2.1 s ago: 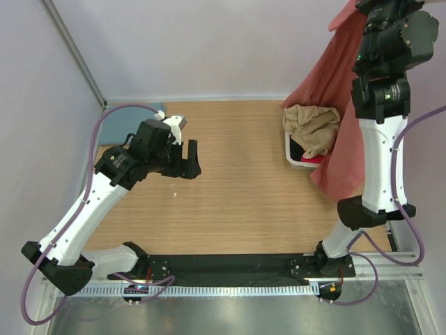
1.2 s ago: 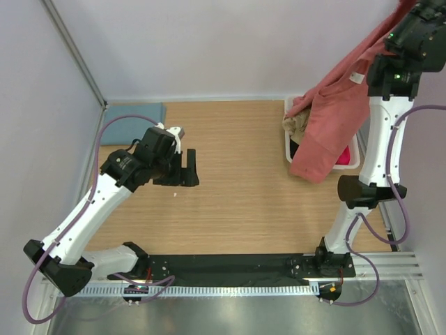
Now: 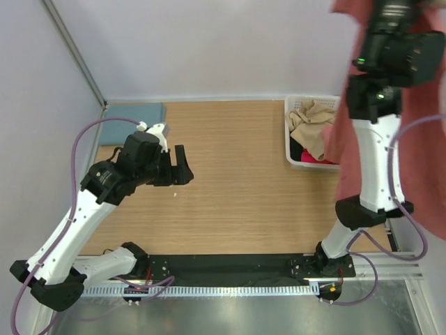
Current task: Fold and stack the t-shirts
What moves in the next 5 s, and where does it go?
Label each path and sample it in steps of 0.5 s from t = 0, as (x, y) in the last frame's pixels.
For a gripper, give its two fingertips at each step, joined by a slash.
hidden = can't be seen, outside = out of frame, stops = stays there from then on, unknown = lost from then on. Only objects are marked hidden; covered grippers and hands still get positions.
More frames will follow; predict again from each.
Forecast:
salmon pink t-shirt: (390, 119) (256, 151) (259, 162) (258, 162) (255, 164) (237, 169) (213, 173) (214, 172) (215, 172) (213, 172) (208, 172)
robot's left gripper: (170, 176)/(193, 175) (154, 175)/(178, 172) (161, 169)/(187, 169) (189, 170)/(210, 171) (176, 172)/(199, 172) (135, 171)/(159, 164) (131, 181)/(157, 173) (146, 196)/(165, 189) (148, 201)/(162, 191) (155, 195)/(158, 193) (143, 181)/(144, 181)
robot's right gripper: outside (180, 89)/(185, 92) (231, 154)/(242, 154) (250, 151)/(262, 151) (247, 156)/(247, 156) (153, 162)/(153, 162) (163, 157)/(171, 163) (240, 153)/(250, 154) (263, 184)/(274, 184) (273, 184)/(284, 184) (271, 193)/(289, 194)

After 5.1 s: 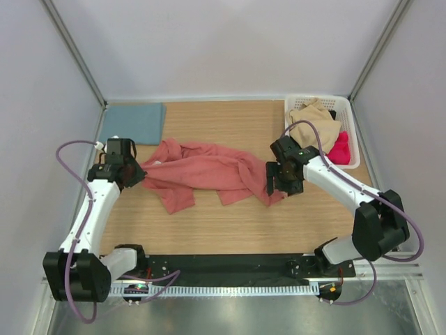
salmon pink t-shirt: (208, 172) (203, 174) (202, 170) (196, 160) (195, 170) (195, 180) (191, 178) (193, 178) (199, 179) stops
robot's left gripper: (141, 178)/(141, 178) (139, 180)/(139, 180) (133, 176)/(133, 176) (98, 139)/(98, 139) (100, 125)/(101, 124) (136, 176)/(136, 176) (151, 156)/(151, 156) (147, 159)/(167, 150) (127, 196)/(140, 185) (136, 206)/(143, 198) (138, 205)/(143, 200)
robot's right gripper: (270, 194)/(288, 195) (259, 195)/(274, 197) (263, 176)/(263, 176) (273, 146)/(273, 146) (264, 141)/(264, 141) (271, 171)/(271, 171) (264, 164)/(264, 164) (270, 157)/(270, 157) (267, 158)/(276, 157) stops

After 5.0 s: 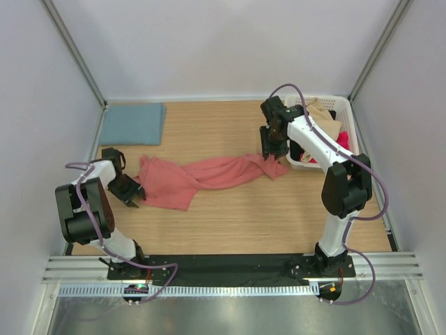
salmon pink t-shirt: (199, 179) (198, 179) (196, 178) (193, 178) (195, 175) (197, 173) (197, 173) (197, 173) (193, 169) (180, 157) (173, 136)
robot's left gripper: (138, 206)/(144, 200) (135, 200)/(135, 200) (113, 184)/(113, 184) (103, 182)/(103, 182) (89, 180)/(90, 180) (100, 180)/(100, 180) (109, 179)/(109, 179) (113, 177)/(113, 177) (113, 175)/(113, 175) (89, 122)/(89, 121) (62, 69)/(62, 69)
robot's right gripper: (265, 159)/(274, 159) (265, 168)/(276, 168) (259, 178)/(271, 178) (259, 179)/(259, 179) (264, 159)/(264, 159) (260, 154)/(271, 154) (260, 190)/(269, 191) (256, 188)/(263, 190) (259, 185)/(259, 185) (267, 131)/(267, 131) (277, 89)/(277, 89)

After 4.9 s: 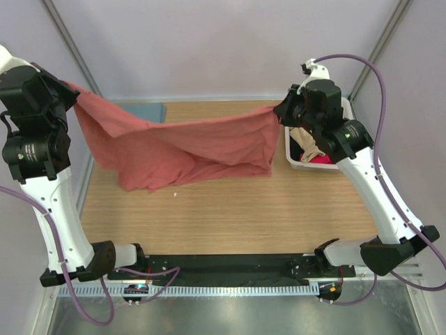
salmon pink t-shirt: (174, 144) (171, 117) (152, 92) (136, 145) (186, 187) (195, 159) (195, 157) (183, 126) (180, 135) (181, 161) (193, 186)
robot's left gripper: (63, 81)/(63, 81) (45, 28)/(45, 28) outside outside (121, 79)/(122, 78) (144, 68)/(144, 68) (143, 70)/(144, 70) (116, 33)/(116, 33) (7, 21)/(8, 21) outside (101, 69)/(101, 69)
robot's right gripper: (277, 108)/(277, 108) (276, 55)/(276, 55) (302, 30)/(302, 30) (298, 59)/(298, 59) (261, 114)/(261, 114) (262, 103)/(262, 103) (264, 103)/(264, 103) (274, 84)/(274, 84) (319, 44)/(319, 44) (335, 62)/(335, 62) (275, 100)/(275, 100)

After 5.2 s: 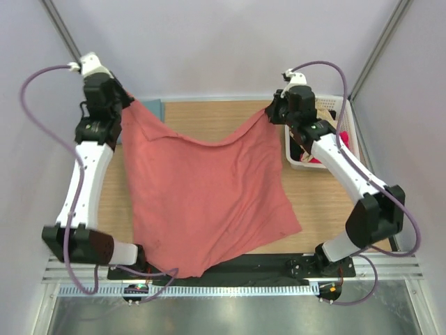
salmon pink t-shirt: (201, 193) (202, 175) (200, 173) (201, 180) (202, 185) stops
robot's left gripper: (122, 90)/(122, 90) (134, 87)/(134, 87) (135, 93)/(135, 93) (132, 121)/(132, 121) (132, 154)/(132, 154) (133, 166)/(133, 166) (129, 180)/(138, 175) (117, 173)/(129, 165) (123, 160)/(136, 151) (124, 163)/(125, 163) (108, 170)/(119, 160)
robot's right gripper: (268, 109)/(268, 109) (262, 111)/(262, 111) (261, 106)/(261, 106) (276, 125)/(276, 125) (275, 138)/(275, 138) (277, 144)/(277, 144) (275, 150)/(280, 151) (245, 149)/(254, 149) (241, 148)/(249, 149) (238, 150)/(246, 151) (208, 165)/(215, 165)

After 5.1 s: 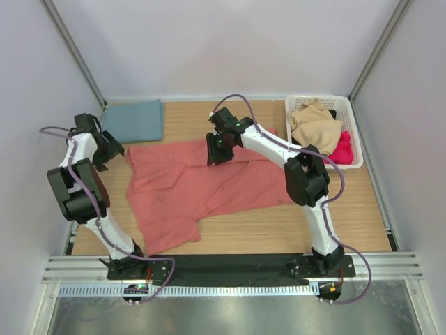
salmon pink t-shirt: (203, 185) (203, 185) (199, 184) (194, 184) (194, 184) (194, 184) (194, 184) (194, 184) (198, 181) (203, 178) (206, 177)
robot's left gripper: (109, 168)/(123, 156) (127, 167)/(138, 156) (129, 162)/(129, 161) (112, 170)/(124, 160) (120, 164)/(133, 154) (128, 173)/(143, 163) (129, 174)/(143, 165) (129, 175)/(143, 166) (129, 177)/(143, 168) (132, 177)/(144, 169) (139, 175)/(150, 167)
robot's right gripper: (209, 164)/(216, 164) (229, 159)/(236, 159) (250, 152)/(257, 152) (254, 141)/(262, 141) (257, 133)/(265, 133) (254, 131)/(262, 131) (255, 127)/(259, 127) (258, 128)/(258, 128) (262, 122)/(262, 122) (266, 120)/(266, 120) (264, 112)/(264, 112)

